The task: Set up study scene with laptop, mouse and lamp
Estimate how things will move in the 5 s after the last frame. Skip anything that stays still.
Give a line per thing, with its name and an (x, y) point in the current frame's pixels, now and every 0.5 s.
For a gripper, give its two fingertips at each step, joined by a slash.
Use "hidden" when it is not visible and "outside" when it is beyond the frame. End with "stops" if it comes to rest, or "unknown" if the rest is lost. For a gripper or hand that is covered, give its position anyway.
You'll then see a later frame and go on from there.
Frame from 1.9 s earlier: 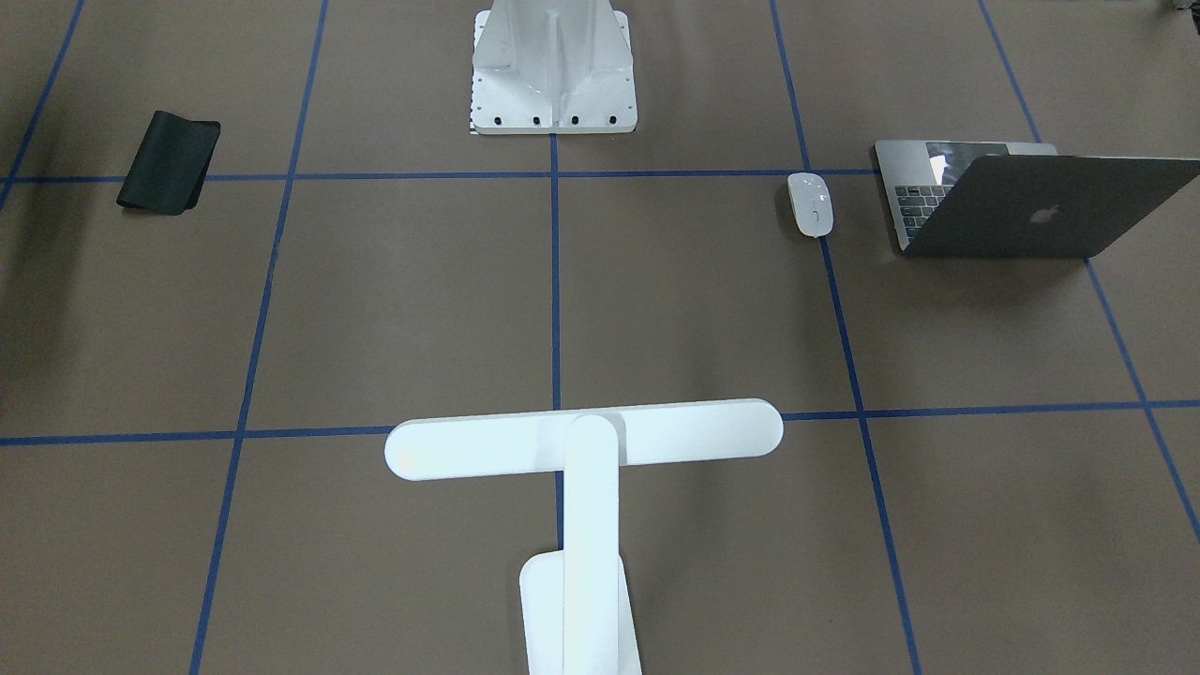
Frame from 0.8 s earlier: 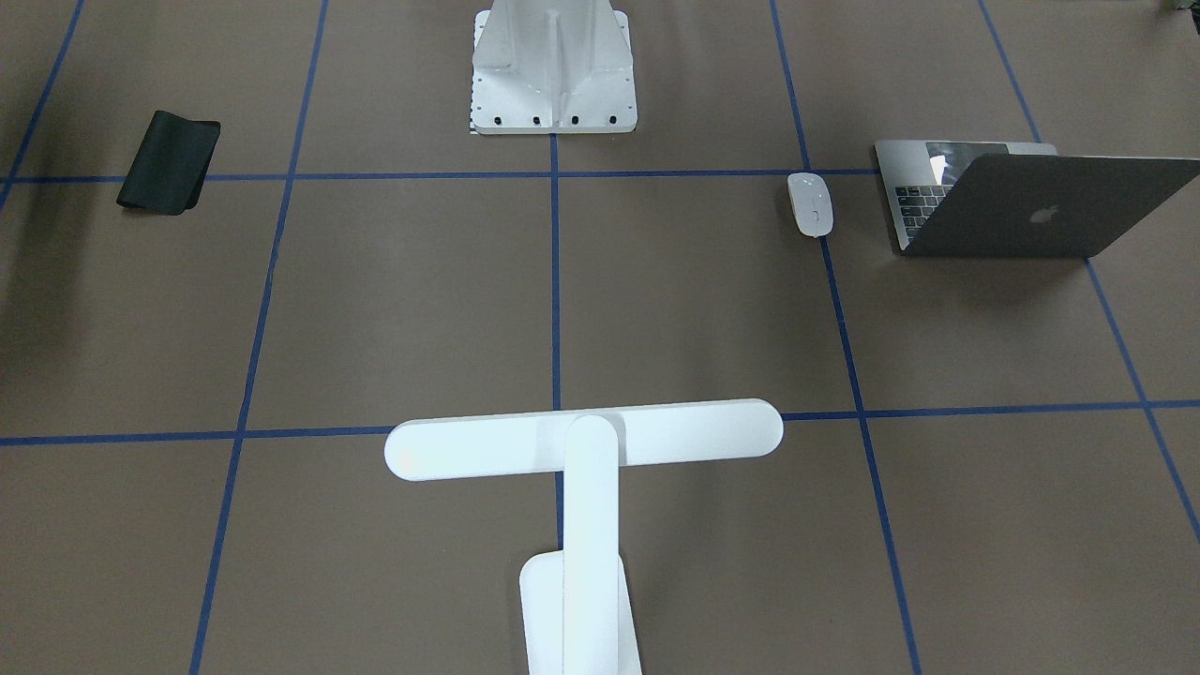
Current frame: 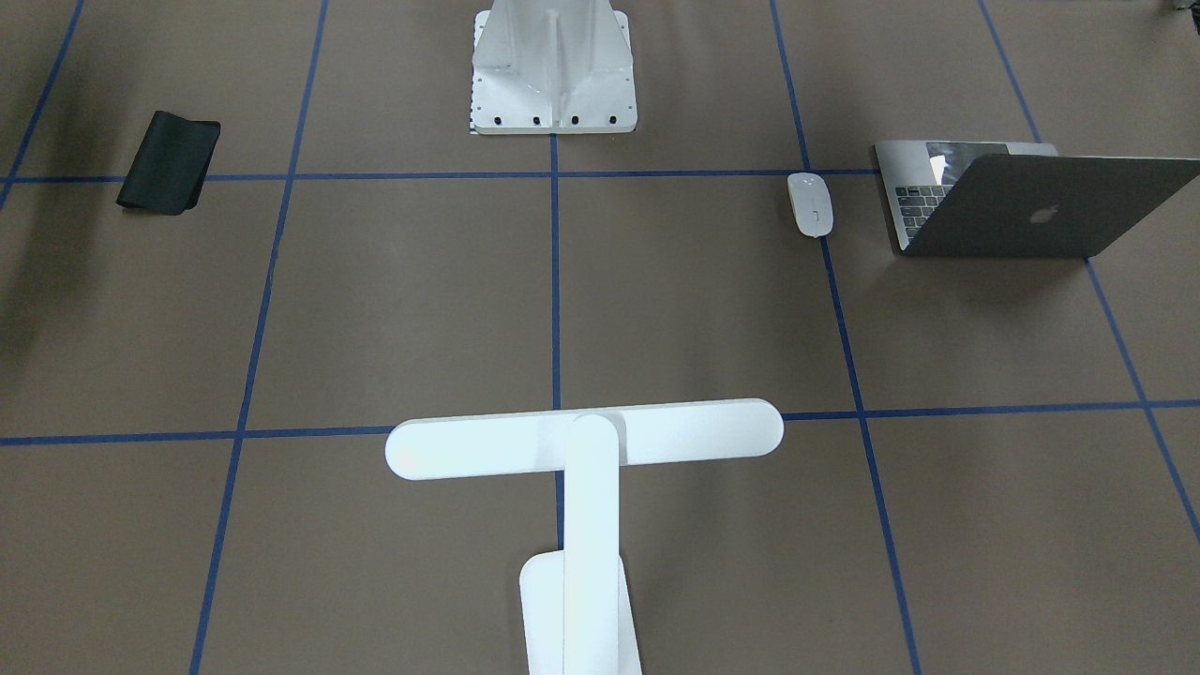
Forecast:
grey laptop: (1022, 201) (1022, 201) (1022, 201) (1022, 201) (1022, 201) (1022, 201) (1020, 201) (1018, 202) (1010, 198) (1000, 182) (987, 178)
robot's left gripper: outside (1169, 148)/(1186, 201) (1126, 146)/(1139, 202) (1085, 133)/(1094, 190) (1088, 132)/(1100, 187) (1072, 156)/(1089, 210) (1055, 172)/(1069, 212) (1053, 196)/(1054, 198) (1034, 185)/(1035, 188) (1017, 164)/(1017, 167) (1008, 156)/(1008, 159)

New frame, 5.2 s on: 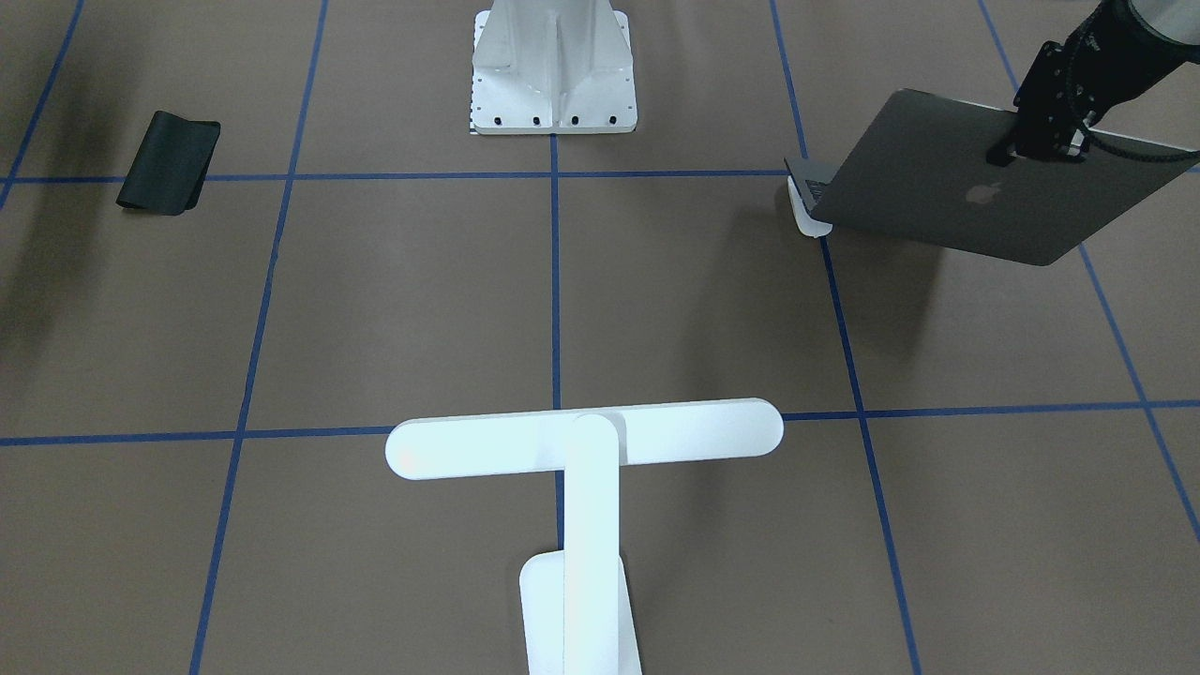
grey laptop: (982, 178) (908, 218) (833, 257) (789, 301) (752, 345) (715, 389) (713, 384) (718, 367) (698, 371) (680, 379) (670, 393)
robot's left gripper: (992, 158)/(992, 161) (938, 179)/(938, 183) (834, 234)/(834, 239) (742, 299)/(742, 304) (713, 357)/(713, 361) (704, 406)/(704, 410) (683, 402)/(683, 406) (714, 365)/(714, 369) (698, 363)/(699, 367) (674, 397)/(675, 401) (666, 430)/(667, 434)

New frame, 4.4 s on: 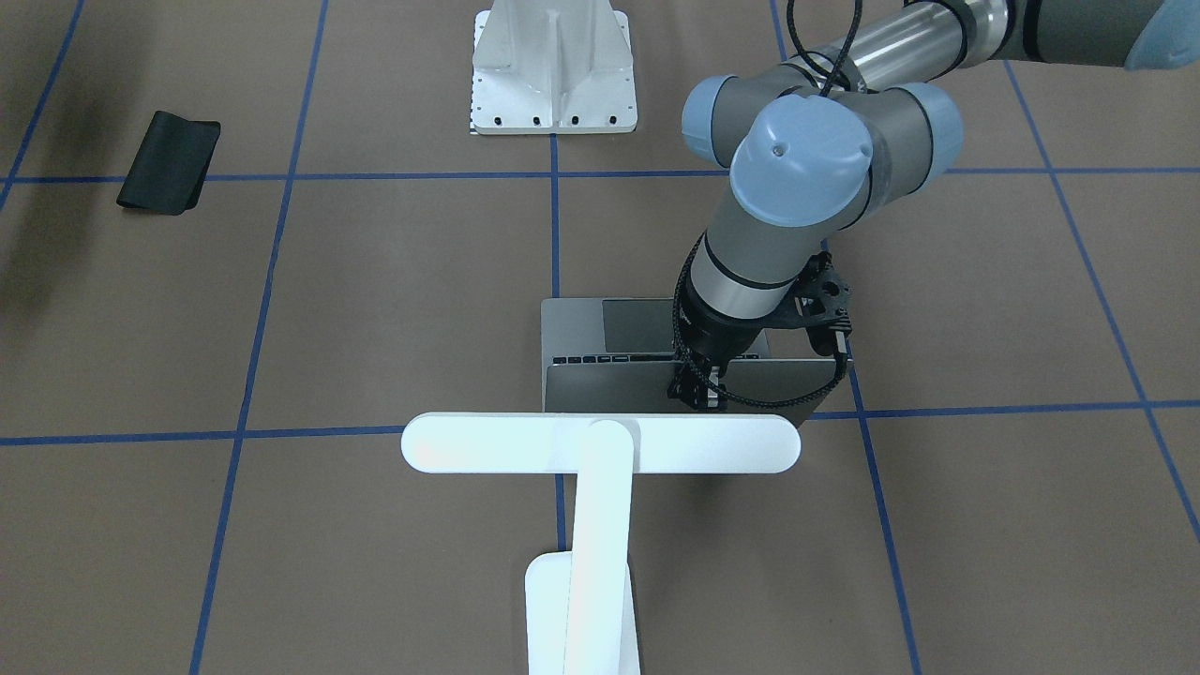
grey laptop: (682, 375) (673, 389) (663, 404) (656, 415) stops
robot's left gripper: (677, 389)/(678, 393) (668, 423)/(669, 427) (658, 437)/(658, 440) (649, 440)/(649, 444) (650, 440)/(650, 444) (657, 406)/(656, 459) (702, 326)/(695, 389) (790, 247)/(762, 286) (911, 197)/(862, 217) (1010, 176)/(951, 181) (1043, 169)/(978, 164)
robot's right gripper: outside outside outside outside outside outside outside outside outside outside (7, 170)/outside

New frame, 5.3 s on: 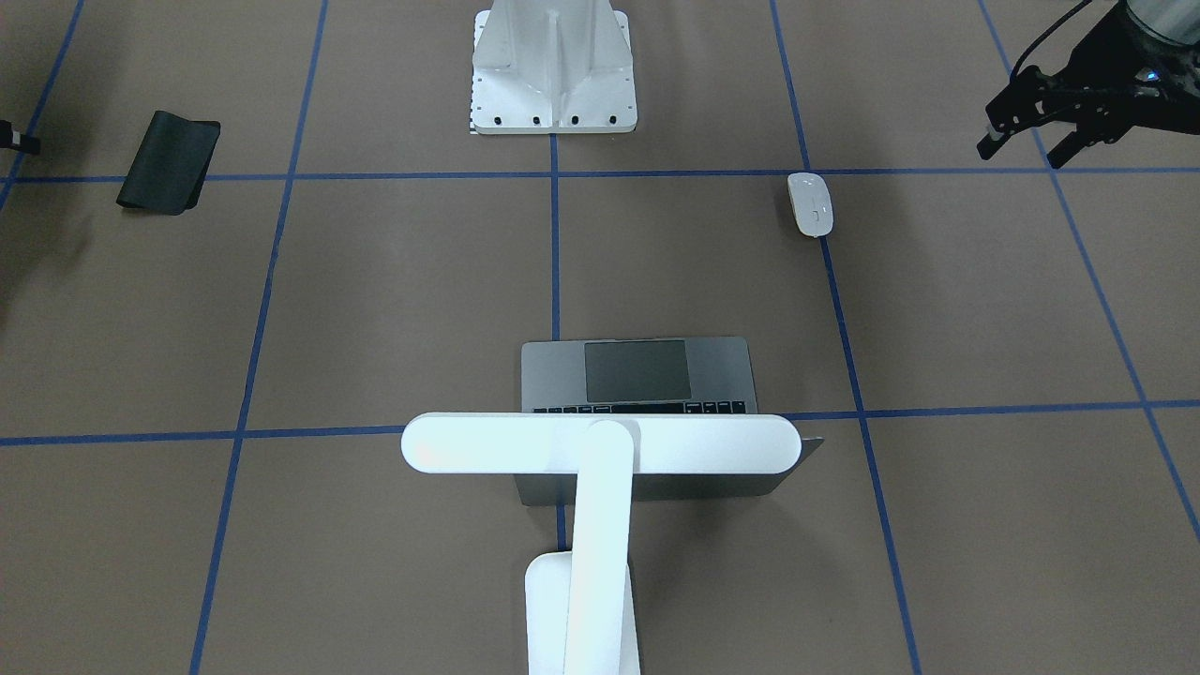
black mouse pad: (169, 161) (169, 161) (169, 161) (169, 161) (169, 161) (169, 161) (174, 161) (184, 163) (194, 168) (208, 203) (225, 262)
robot's left gripper: (1049, 164)/(984, 156) (1052, 162)/(987, 151) (1060, 159)/(994, 148) (1070, 155)/(1005, 141) (1075, 154)/(1010, 140) (1076, 154)/(1011, 141) (1076, 155)/(1011, 141) (1078, 156)/(1013, 143) (1083, 156)/(1017, 142) (1095, 154)/(1030, 138) (1122, 167)/(1056, 150)
robot's right gripper: (41, 147)/outside (69, 126)/(35, 140) (100, 125)/(66, 143) (141, 137)/(101, 155) (168, 150)/(120, 162) (173, 152)/(123, 162) (170, 153)/(136, 159) (158, 155)/(156, 156) (168, 151)/(167, 151) (185, 174)/(184, 174) (209, 233)/(208, 233)

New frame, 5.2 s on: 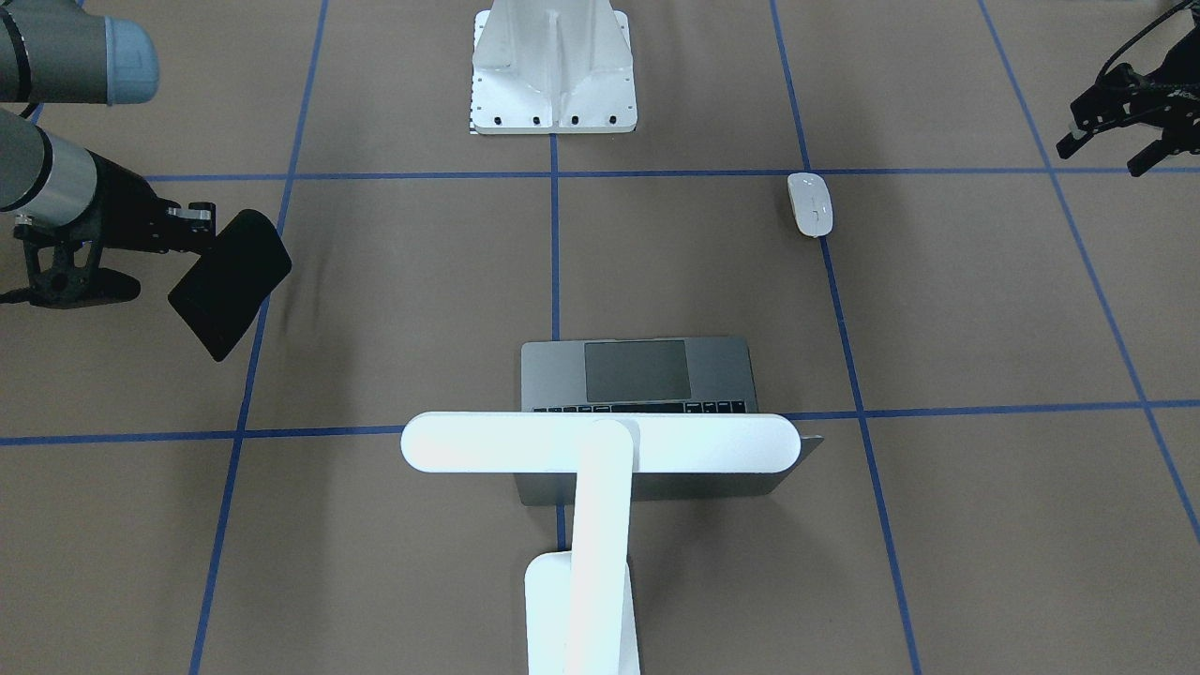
black mouse pad: (231, 283) (266, 301) (312, 310) (364, 315) (412, 337) (456, 359) (465, 384) stops
robot's left gripper: (1129, 171)/(1063, 154) (1135, 172)/(1068, 155) (1150, 170)/(1083, 153) (1174, 161)/(1106, 143) (1187, 159)/(1118, 141) (1193, 160)/(1124, 142) (1194, 160)/(1125, 142) (1195, 157)/(1128, 144) (1193, 159)/(1128, 157) (1126, 173)/(1066, 179) (1000, 194)/(943, 205)
robot's right gripper: (221, 249)/(220, 249) (262, 264)/(260, 264) (309, 271)/(307, 272) (361, 279)/(360, 280) (401, 286)/(400, 286) (435, 303)/(420, 303) (448, 304)/(372, 304) (357, 302)/(275, 299) (272, 300)/(191, 292) (145, 285)/(56, 283) (36, 262)/outside

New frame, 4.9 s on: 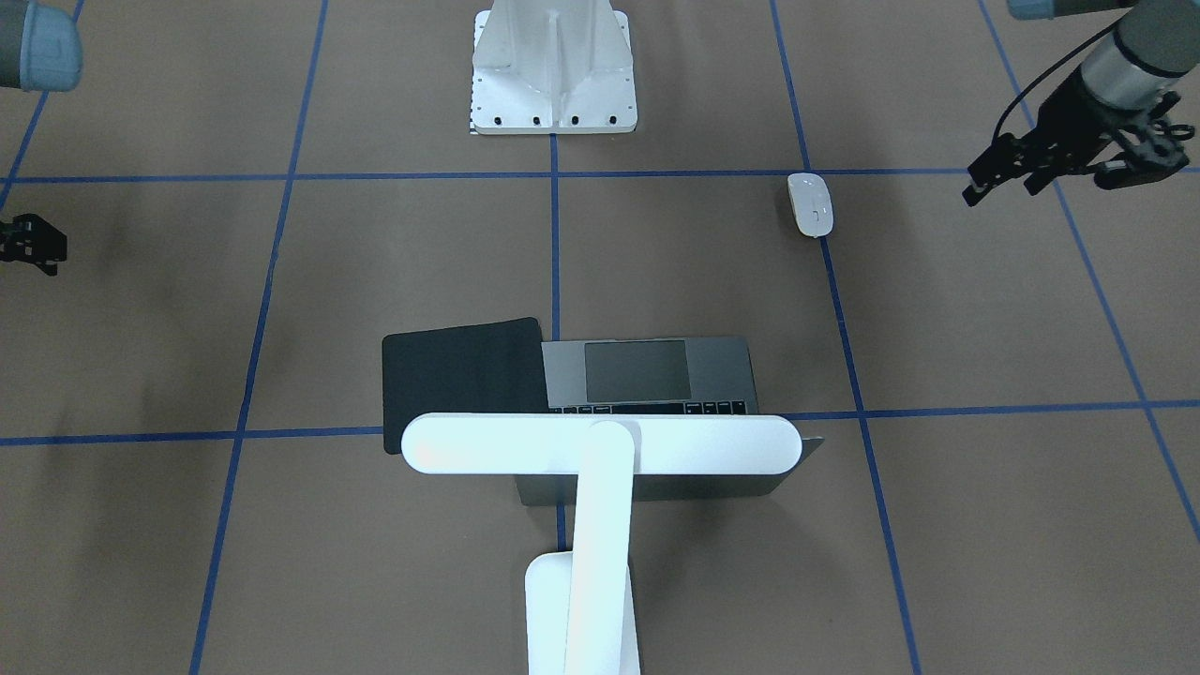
white computer mouse: (810, 204) (810, 204) (810, 204) (810, 204) (810, 204) (810, 204) (810, 204) (810, 204) (810, 202) (796, 200) (743, 199)
robot's left gripper: (1027, 191)/(969, 201) (873, 207)/(818, 217) (834, 198)/(779, 204) (831, 194)/(775, 195) (851, 193)/(795, 193) (847, 195)/(791, 194) (845, 203)/(788, 203) (842, 205)/(787, 206) (831, 208)/(794, 208) (822, 201)/(786, 200) (765, 201)/(725, 201)
robot's right gripper: (53, 267)/outside outside outside outside outside outside outside outside outside outside outside

